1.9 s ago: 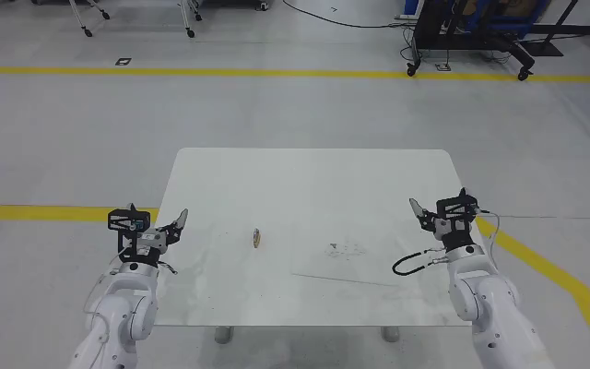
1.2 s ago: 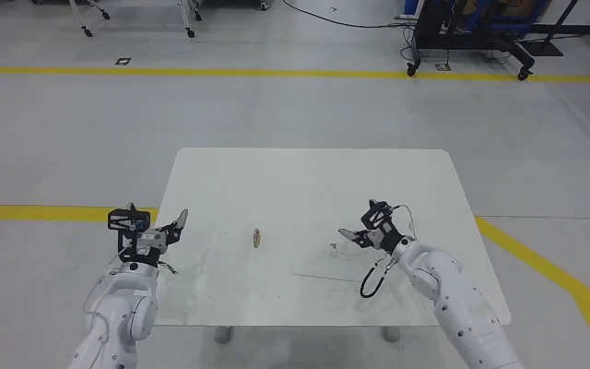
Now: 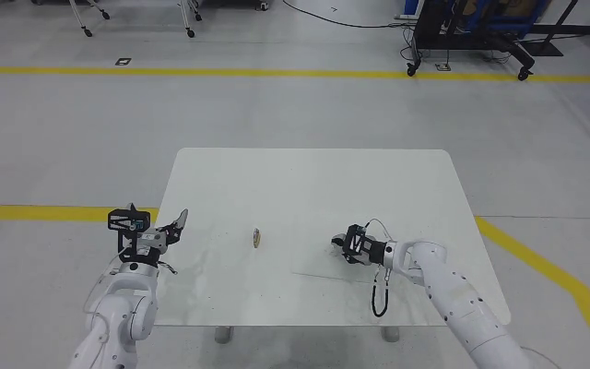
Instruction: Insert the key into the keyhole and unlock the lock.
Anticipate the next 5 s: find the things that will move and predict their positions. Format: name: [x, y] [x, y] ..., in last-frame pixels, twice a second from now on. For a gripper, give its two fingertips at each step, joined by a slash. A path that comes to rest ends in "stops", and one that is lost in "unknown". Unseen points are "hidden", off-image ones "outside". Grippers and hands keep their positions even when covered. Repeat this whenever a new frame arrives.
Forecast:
small silver key: [334, 246] [332, 244] [327, 239] [331, 231] [335, 223] [336, 216] [335, 209] [329, 209] [315, 218] [308, 222] [307, 220]
robot's left gripper: [133, 206]/[192, 212] [133, 206]/[192, 212] [133, 206]/[192, 212] [124, 209]/[185, 210] [211, 209]/[239, 207] [233, 209]/[253, 207] [279, 208]/[275, 213] [295, 222]/[295, 234] [295, 219]/[294, 228] [302, 222]/[303, 226] [306, 224]/[307, 226]
robot's right gripper: [331, 242]/[332, 242] [329, 241]/[329, 241] [325, 236]/[325, 236] [325, 234]/[325, 234] [339, 216]/[339, 215] [342, 215]/[342, 214] [345, 201]/[345, 200] [339, 194]/[339, 194] [318, 208]/[318, 208] [309, 212]/[309, 212] [309, 212]/[309, 212]

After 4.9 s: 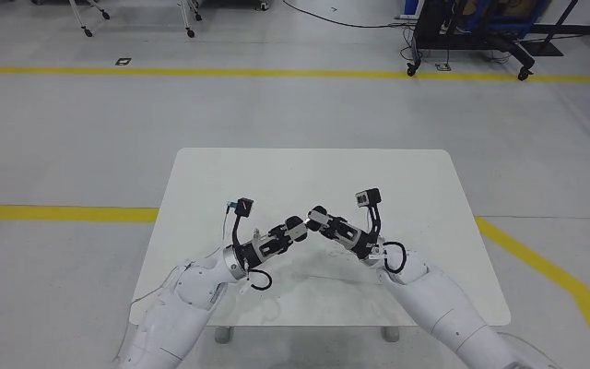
small silver key: [307, 220] [305, 220] [303, 216] [308, 234] [313, 252] [318, 270] [320, 270] [321, 269] [324, 257] [331, 248] [334, 244]
robot's left gripper: [306, 225]/[308, 227] [306, 224]/[306, 225] [302, 221]/[302, 221] [303, 229]/[303, 229] [313, 267]/[313, 267] [316, 274]/[316, 274] [318, 274]/[318, 274] [318, 271]/[318, 272] [309, 246]/[314, 258] [303, 244]/[311, 263] [244, 221]/[270, 258]
robot's right gripper: [309, 212]/[309, 212] [309, 214]/[308, 215] [322, 215]/[307, 220] [332, 220]/[323, 223] [336, 249]/[333, 244] [327, 256]/[327, 254] [322, 266]/[322, 265] [320, 269]/[320, 269] [327, 255]/[326, 255] [335, 242]/[335, 242] [335, 242]/[335, 242]

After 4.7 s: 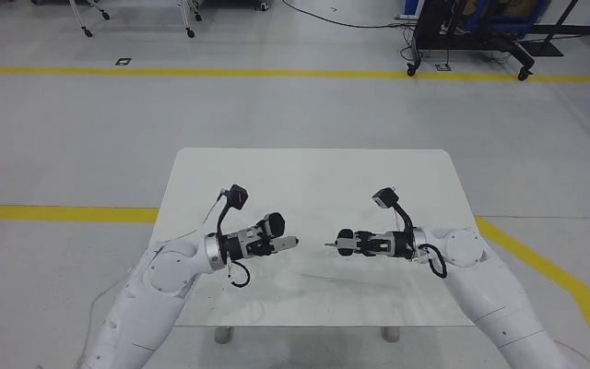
small silver key: [334, 244] [334, 244] [334, 244] [334, 244] [334, 244] [333, 240] [329, 221] [323, 212] [305, 204] stops
brass padlock: hidden hidden hidden [259, 237] [263, 237] [268, 234] [281, 222] [288, 218] [287, 223] [284, 224] [289, 217]
robot's left gripper: [284, 222]/[297, 244] [229, 228]/[263, 264] [247, 234]/[274, 257] [260, 235]/[263, 237] [264, 231]/[264, 232] [265, 231]/[265, 231] [278, 217]/[278, 217] [288, 213]/[288, 213] [289, 218]/[289, 217] [293, 213]/[293, 212] [295, 206]/[294, 205]
robot's right gripper: [335, 242]/[335, 242] [335, 242]/[335, 242] [335, 242]/[335, 242] [335, 242]/[335, 242] [335, 242]/[335, 242] [335, 242]/[334, 241] [332, 220]/[332, 220] [324, 211]/[324, 211] [304, 198]/[304, 198] [297, 199]/[297, 199] [306, 195]/[306, 195]

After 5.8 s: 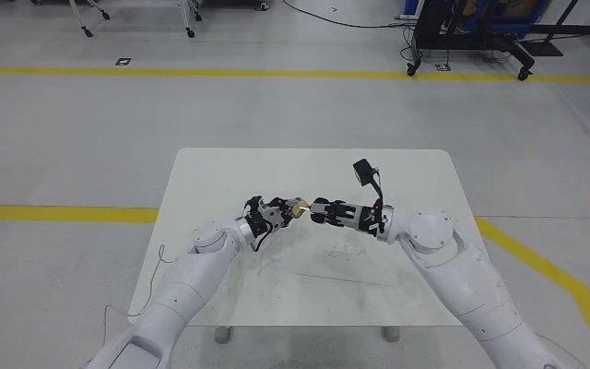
small silver key: [308, 208] [310, 208] [313, 207] [312, 204] [311, 201] [309, 198] [307, 195] stops
brass padlock: [297, 208] [298, 201] [299, 195] [300, 194] [300, 194] [299, 193] [298, 190] [297, 187] stops
robot's left gripper: [303, 200]/[303, 200] [297, 187]/[297, 186] [301, 186]/[301, 186] [303, 188]/[302, 187] [303, 189]/[303, 188] [302, 188]/[302, 188] [302, 186]/[302, 186] [298, 181]/[298, 180] [299, 177]/[299, 176] stops
robot's right gripper: [309, 207]/[309, 207] [315, 207]/[315, 207] [314, 205]/[314, 205] [315, 202]/[315, 203] [316, 199]/[316, 199] [307, 202]/[307, 203] [310, 192]/[314, 201] [312, 179]/[320, 214] [311, 186]/[306, 206] [306, 188]/[303, 200] [305, 192]/[305, 192]

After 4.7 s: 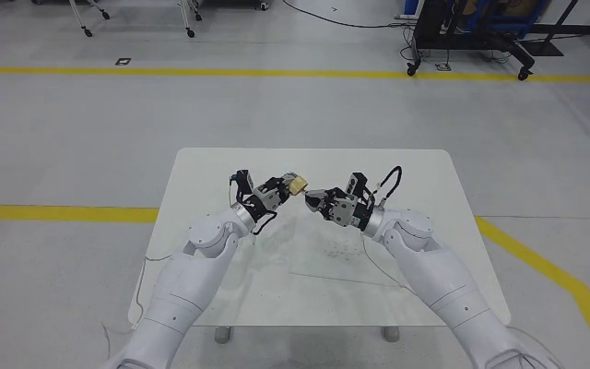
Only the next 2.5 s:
small silver key: [303, 191] [306, 193] [307, 194] [307, 212] [315, 238] [315, 248]
brass padlock: [295, 184] [300, 184] [300, 185] [301, 199] [312, 225] [312, 236]
robot's left gripper: [298, 175]/[298, 175] [304, 178]/[303, 177] [301, 176]/[301, 176] [298, 179]/[298, 178] [321, 228]/[321, 227] [308, 240]/[320, 235]
robot's right gripper: [306, 192]/[305, 194] [307, 190]/[306, 191] [308, 193]/[307, 194] [345, 166]/[324, 209] [404, 159]/[380, 200] [404, 159]/[380, 200]

